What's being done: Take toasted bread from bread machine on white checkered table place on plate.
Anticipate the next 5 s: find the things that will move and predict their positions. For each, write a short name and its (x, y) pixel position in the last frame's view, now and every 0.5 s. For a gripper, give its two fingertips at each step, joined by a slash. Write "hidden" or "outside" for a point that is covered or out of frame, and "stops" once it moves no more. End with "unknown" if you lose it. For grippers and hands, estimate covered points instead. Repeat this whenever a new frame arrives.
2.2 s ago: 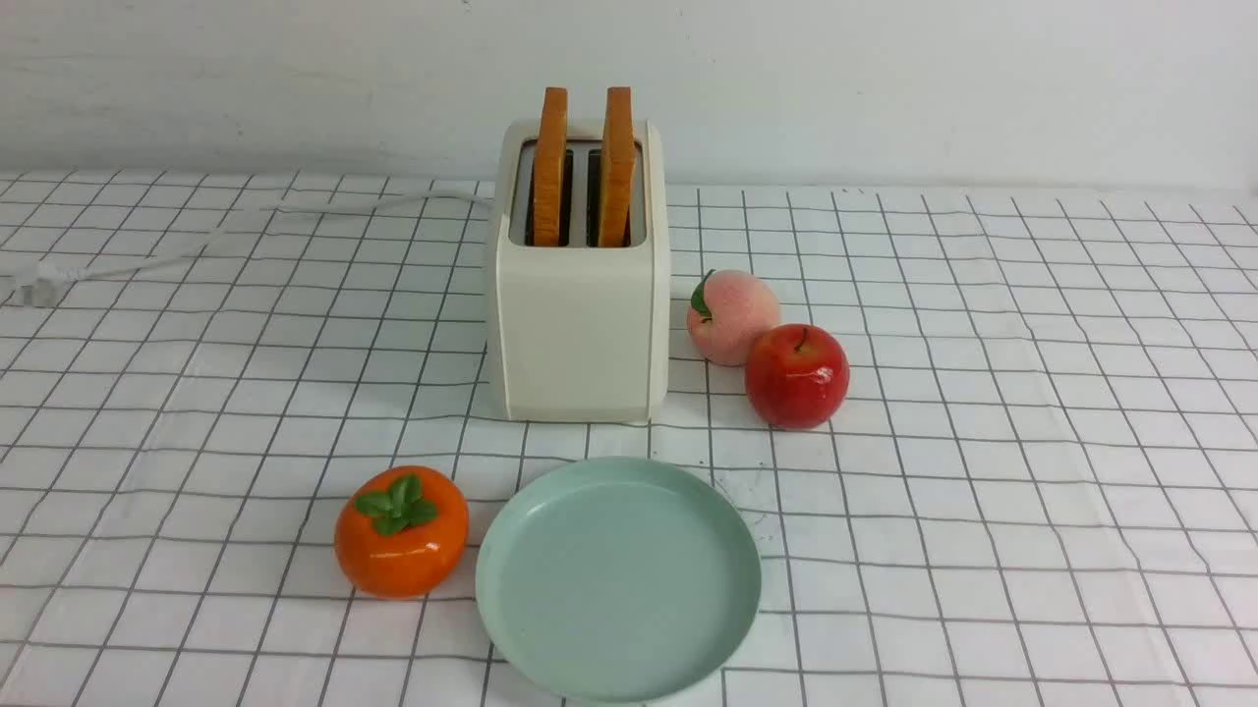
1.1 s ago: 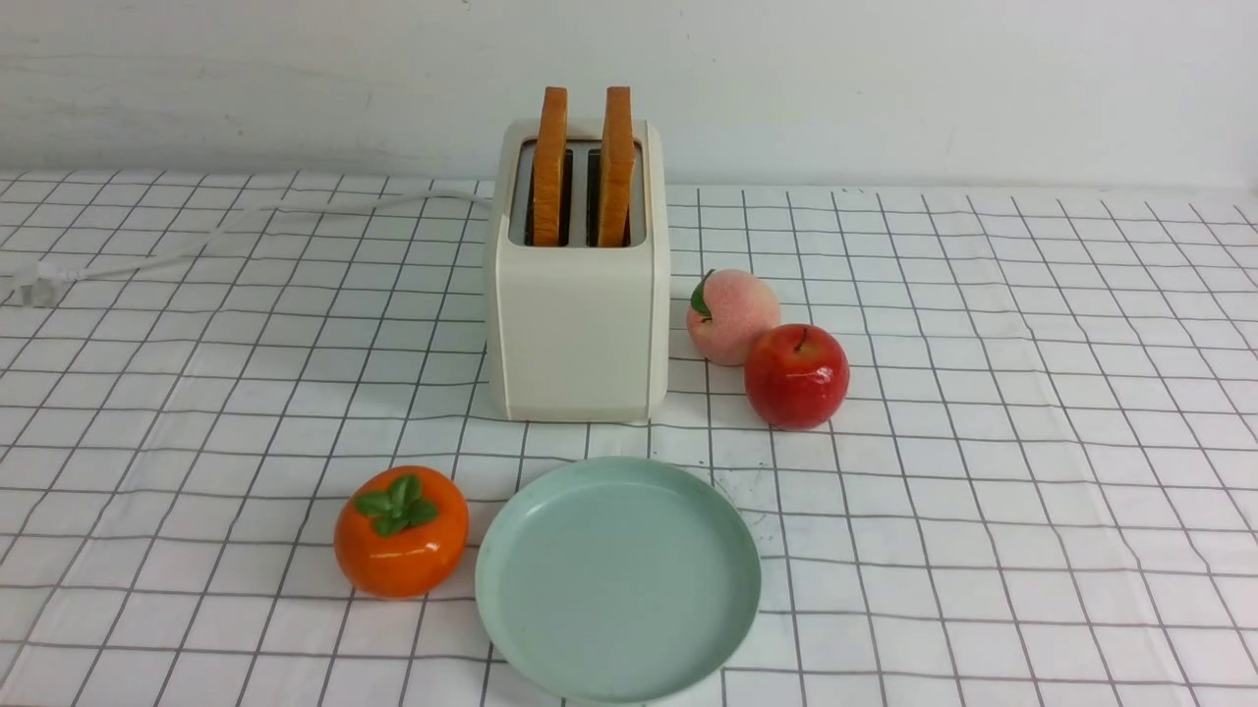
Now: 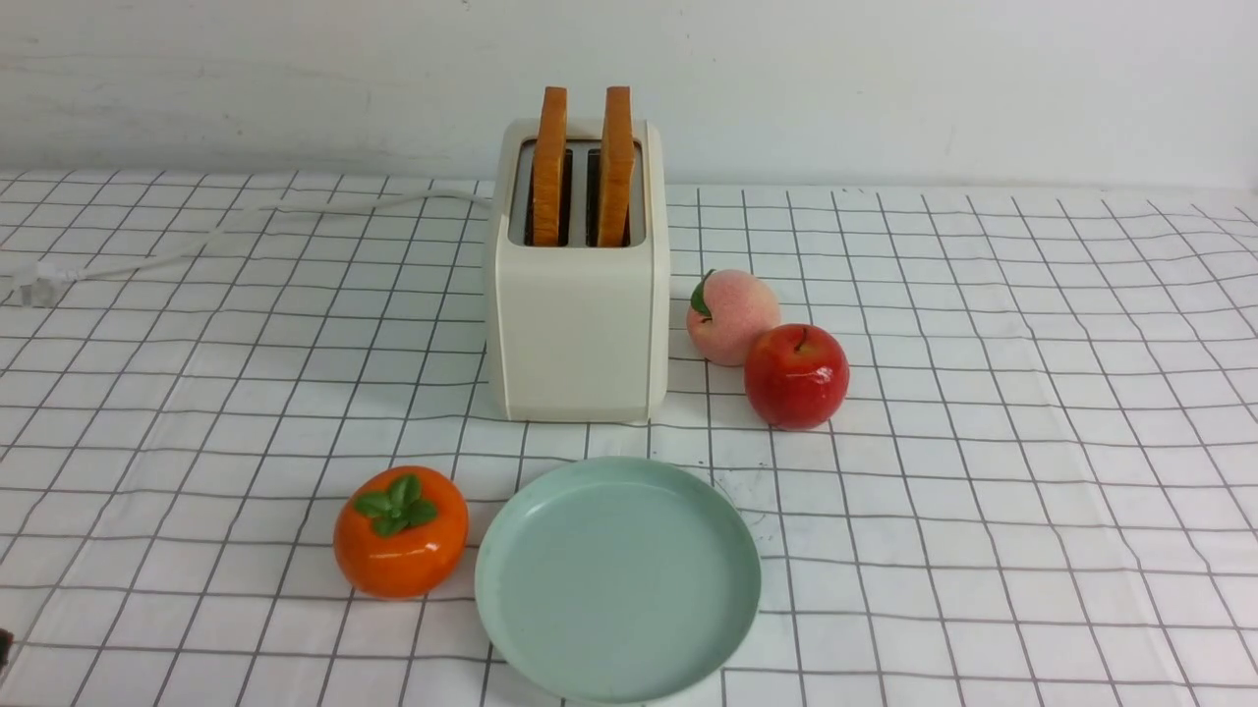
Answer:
toasted bread slice: (550, 173) (550, 173) (550, 173) (550, 173) (550, 173) (550, 173) (550, 173) (550, 173) (547, 169) (503, 100) (456, 68)
robot's left gripper: outside outside (166, 552)/(166, 552) (210, 484)/(210, 484) (310, 392)/(310, 392) (458, 181)/(463, 181) (508, 129)/(574, 128) (538, 167)/(577, 170) (540, 169)/(556, 170) (504, 40)/(523, 41) outside

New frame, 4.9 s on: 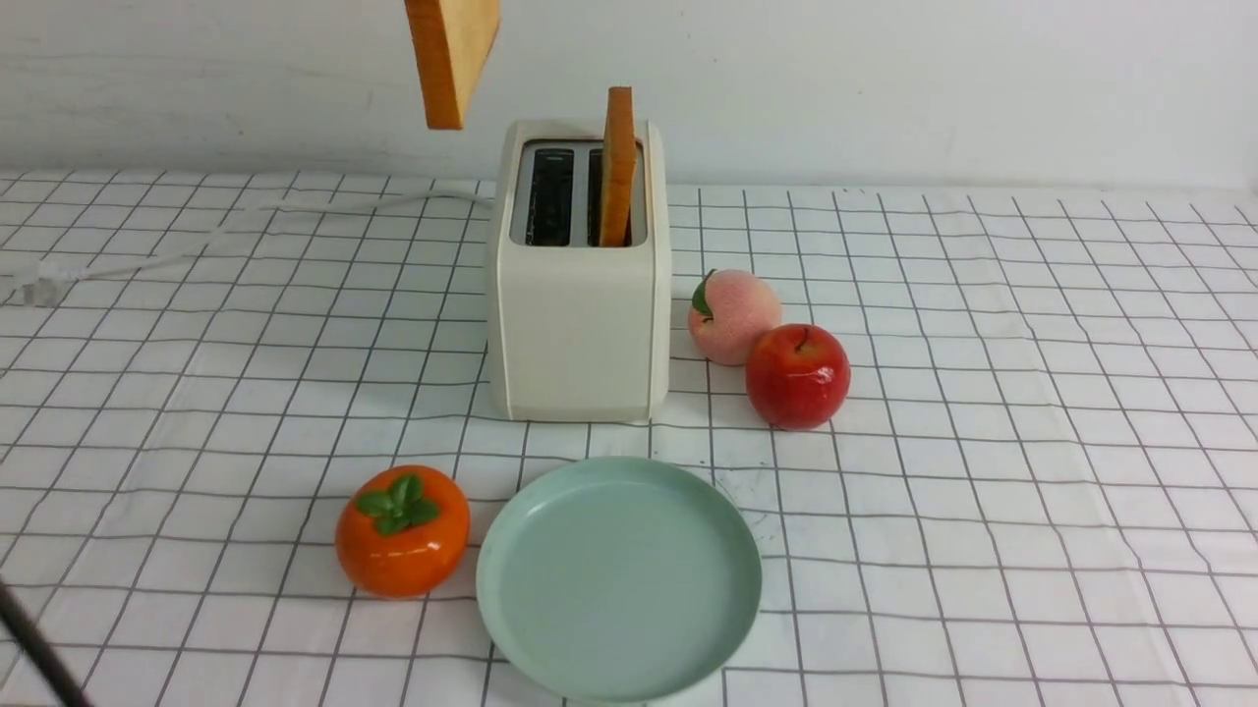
toasted bread slice: (452, 20) (479, 253) (554, 424) (666, 468) (635, 501) (603, 534) (610, 532) (617, 535) (625, 545) (633, 556) (621, 569)
robot's left gripper: outside (401, 274)/(425, 272) (481, 440)/(500, 435) (541, 454)/(556, 446) (552, 509)/(563, 499) (532, 522)/(544, 513) (559, 526)/(573, 520) (562, 524)/(575, 518) (574, 538)/(587, 531) (556, 573)/(586, 558) (546, 544)/(596, 523)

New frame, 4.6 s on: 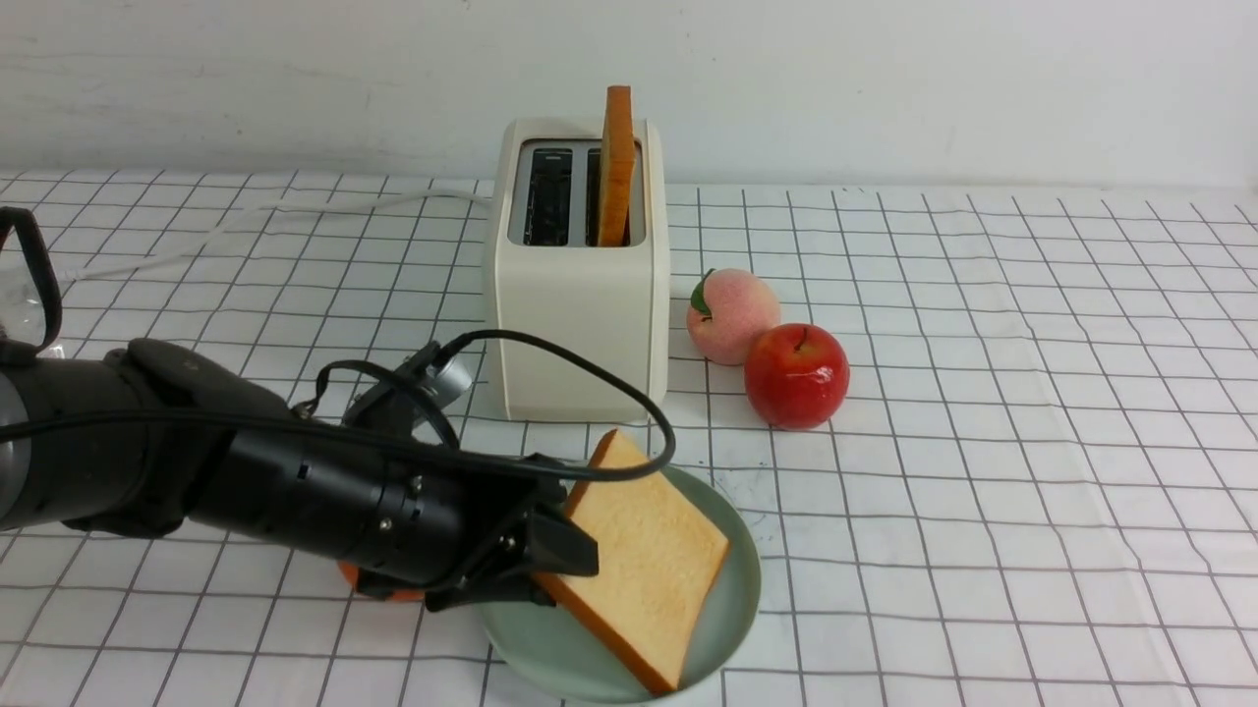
toasted bread slice: (631, 560) (617, 572) (607, 581) stops
robot's left gripper: (555, 581)/(595, 561) (530, 538)/(581, 519) (495, 394)/(510, 394) (319, 293)/(319, 293) (67, 326)/(67, 326) outside outside outside outside outside outside
robot's right gripper: outside outside outside outside (1083, 398)/(1087, 396) (709, 190)/(731, 187) (556, 110)/(630, 106) (578, 113)/(631, 113) (598, 123)/(613, 123) (587, 116)/(628, 115) (581, 152)/(629, 150)

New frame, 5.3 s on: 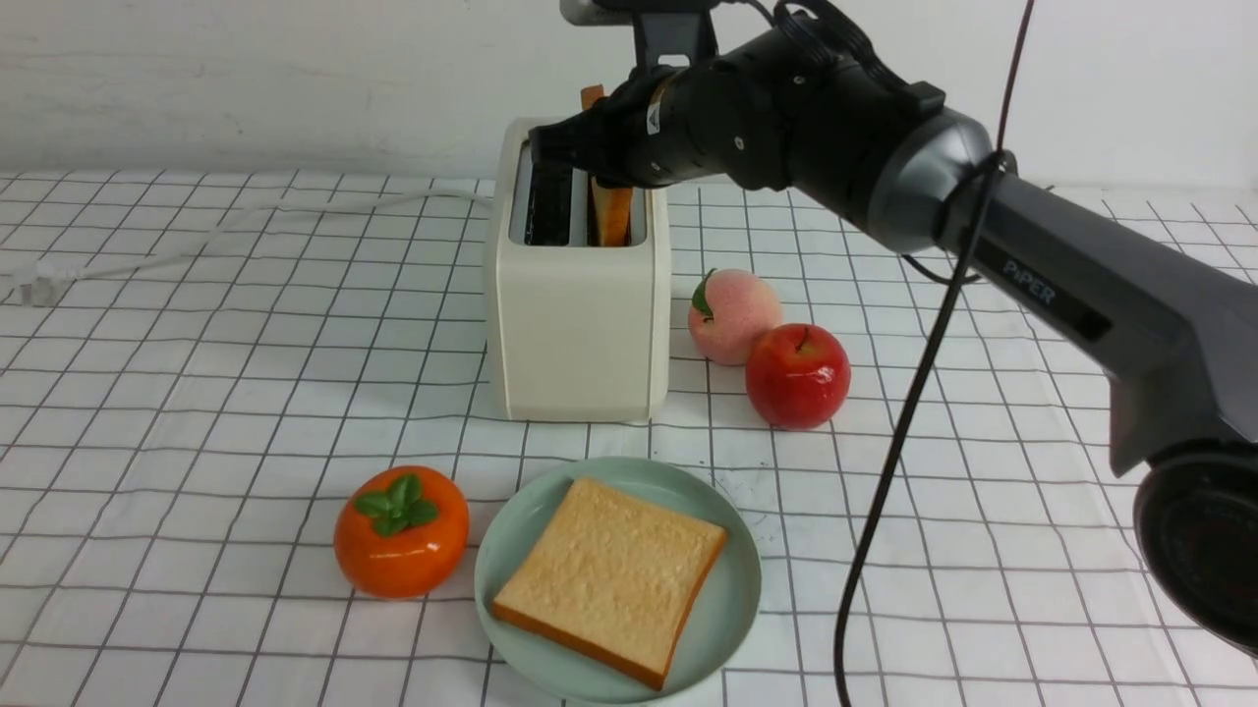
toasted bread slice: (607, 173) (621, 242) (642, 398) (663, 553) (600, 496) (570, 529) (587, 530) (586, 549) (617, 560) (623, 570) (623, 570)
robot's right gripper: (597, 151)/(614, 151) outside (729, 42)/(753, 38) (691, 486)/(711, 486) (602, 406)/(618, 410) (593, 482)/(607, 487) (613, 470)/(627, 475) (617, 492)/(632, 498) (627, 476)/(694, 493) (660, 433)/(731, 429) (750, 383)/(751, 382)

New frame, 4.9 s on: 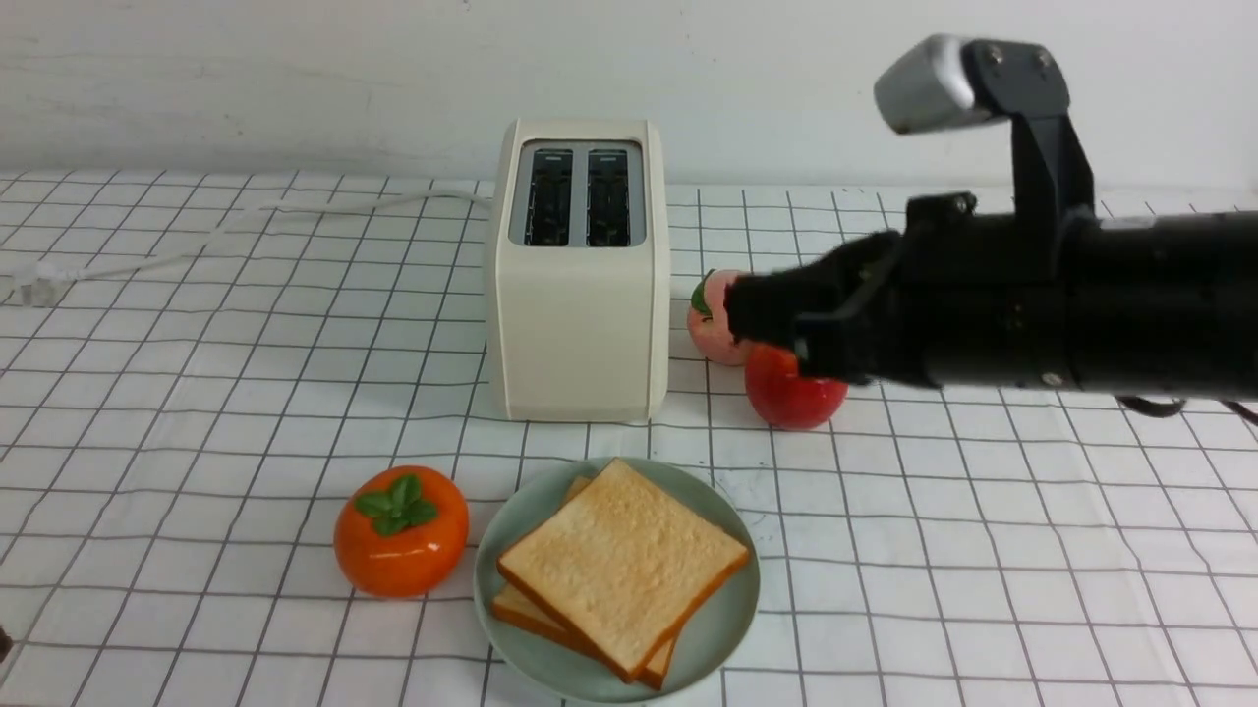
robot's right gripper: (731, 318)/(732, 317) (1078, 591)/(1080, 590) outside outside outside outside stops

